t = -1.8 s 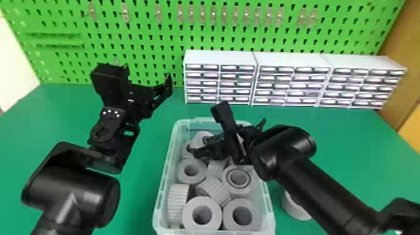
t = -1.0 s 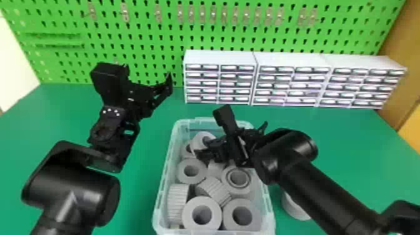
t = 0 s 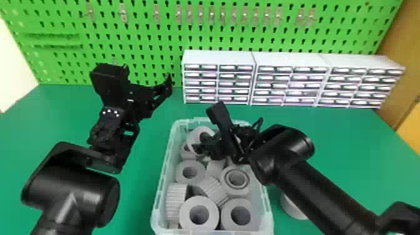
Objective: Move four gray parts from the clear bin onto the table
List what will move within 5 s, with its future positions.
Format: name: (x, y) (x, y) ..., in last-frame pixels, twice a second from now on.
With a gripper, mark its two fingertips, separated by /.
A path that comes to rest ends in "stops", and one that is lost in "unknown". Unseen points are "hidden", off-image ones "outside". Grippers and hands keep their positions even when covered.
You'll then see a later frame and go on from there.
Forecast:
gray smooth ring: (201, 140) (200, 122) (229, 114) (266, 109) (295, 129) (320, 157) (326, 176) (327, 184) (324, 184) stops
robot's right gripper: (192, 145)/(196, 141) (189, 130)/(194, 126) (208, 108)/(214, 104) (254, 106)/(260, 103) (285, 127)/(291, 125) (305, 153)/(312, 152) (313, 171)/(320, 171) (313, 180)/(320, 180) (312, 182)/(324, 182) (310, 182)/(330, 182) (305, 173)/(324, 173)

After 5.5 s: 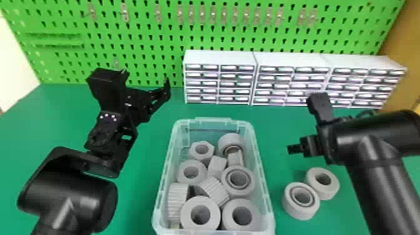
robot's left gripper: (131, 71)/(169, 79) (130, 71)/(168, 79) (126, 73)/(163, 80) (120, 73)/(157, 80) (100, 71)/(139, 75) (87, 71)/(127, 74) (82, 73)/(122, 75) (85, 75)/(125, 77) (87, 74)/(127, 76) (89, 74)/(128, 76) (91, 74)/(130, 77)
robot's right gripper: (290, 149)/(309, 146) (260, 135)/(277, 129) (232, 138)/(248, 130) (208, 151)/(223, 140) (200, 162)/(215, 151) (197, 164)/(212, 151) (204, 176)/(219, 163) (215, 188)/(228, 174) (214, 190)/(227, 176) (214, 190)/(227, 175) (213, 185)/(227, 171)

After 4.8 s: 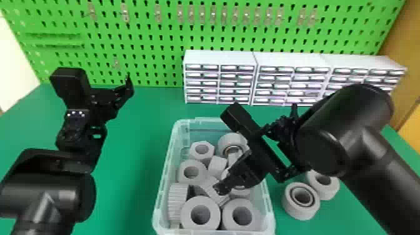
gray flanged nut: (201, 215) (201, 215) (201, 215) (201, 215) (201, 215) (201, 215) (200, 215) (202, 215) (208, 215) (209, 210) (211, 195)
gray thick ring: (241, 216) (241, 216) (241, 216) (241, 216) (241, 216) (241, 216) (241, 216) (243, 216) (247, 215) (248, 211) (245, 207)
gray ribbed gear: (178, 203) (178, 203) (178, 203) (178, 203) (178, 203) (178, 203) (178, 202) (180, 201) (183, 201) (184, 195) (183, 195)
robot's left gripper: (90, 74)/(129, 77) (92, 74)/(131, 77) (93, 73)/(131, 76) (92, 68)/(131, 71) (93, 65)/(132, 68) (94, 64)/(133, 67) (94, 62)/(133, 66) (93, 63)/(131, 67) (93, 64)/(131, 68) (95, 65)/(133, 69) (97, 67)/(135, 71)
robot's right gripper: (214, 187)/(228, 173) (204, 183)/(218, 170) (198, 195)/(212, 181) (199, 207)/(212, 192) (204, 206)/(217, 191) (201, 207)/(214, 193) (198, 210)/(210, 195) (208, 215)/(220, 201) (216, 215)/(229, 201) (218, 203)/(224, 197) (222, 188)/(227, 183)

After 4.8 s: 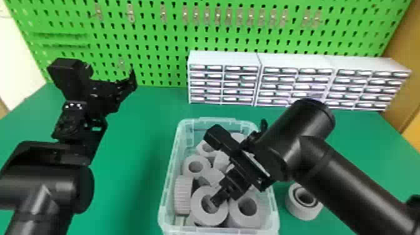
gray flanged nut: (209, 207) (215, 179) (205, 164) (194, 161) stops
gray thick ring: (247, 209) (243, 203) (232, 216) stops
gray ribbed gear: (214, 184) (213, 188) (208, 192) stops
robot's left gripper: (96, 66)/(134, 70) (98, 68)/(136, 72) (100, 69)/(137, 74) (101, 70)/(139, 75) (104, 69)/(142, 74) (106, 70)/(143, 75) (106, 73)/(143, 78) stops
robot's right gripper: (218, 199)/(224, 192) (225, 173)/(231, 168) (235, 155)/(241, 151) (240, 150)/(246, 145) (229, 148)/(238, 140) (221, 163)/(231, 154) (223, 176)/(234, 166) (224, 178)/(234, 168) (224, 179)/(235, 169) (224, 179)/(235, 168) (223, 178)/(236, 165)

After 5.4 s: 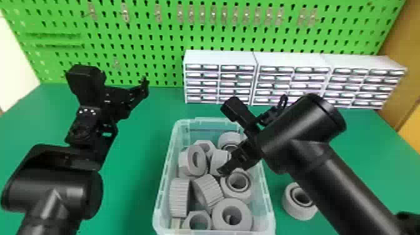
gray flanged nut: (193, 161) (193, 161) (193, 161) (193, 161) (193, 161) (193, 161) (193, 161) (194, 157) (217, 132) (267, 121) (326, 140)
robot's right gripper: (218, 171)/(231, 159) (204, 163)/(216, 151) (186, 169)/(197, 157) (180, 173)/(192, 162) (180, 172)/(191, 161) (179, 171)/(190, 160) (181, 168)/(186, 163) (182, 165)/(185, 161) (200, 138)/(203, 134) (250, 117)/(255, 114) (308, 136)/(313, 135)

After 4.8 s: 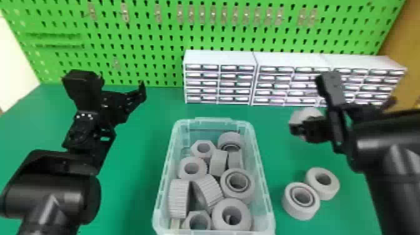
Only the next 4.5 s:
gray flanged nut: (306, 123) (356, 165) (381, 199) (372, 212) (366, 212) (363, 210) stops
robot's left gripper: (107, 77)/(144, 82) (108, 79)/(145, 84) (112, 80)/(148, 85) (114, 81)/(150, 86) stops
robot's right gripper: (289, 125)/(294, 124) (337, 161)/(343, 161) (363, 197)/(371, 198) (353, 209)/(360, 210) (346, 208)/(354, 208) (338, 205)/(358, 206) (339, 204)/(360, 205) (337, 189)/(358, 188) (327, 154)/(349, 151) (295, 135)/(315, 129)

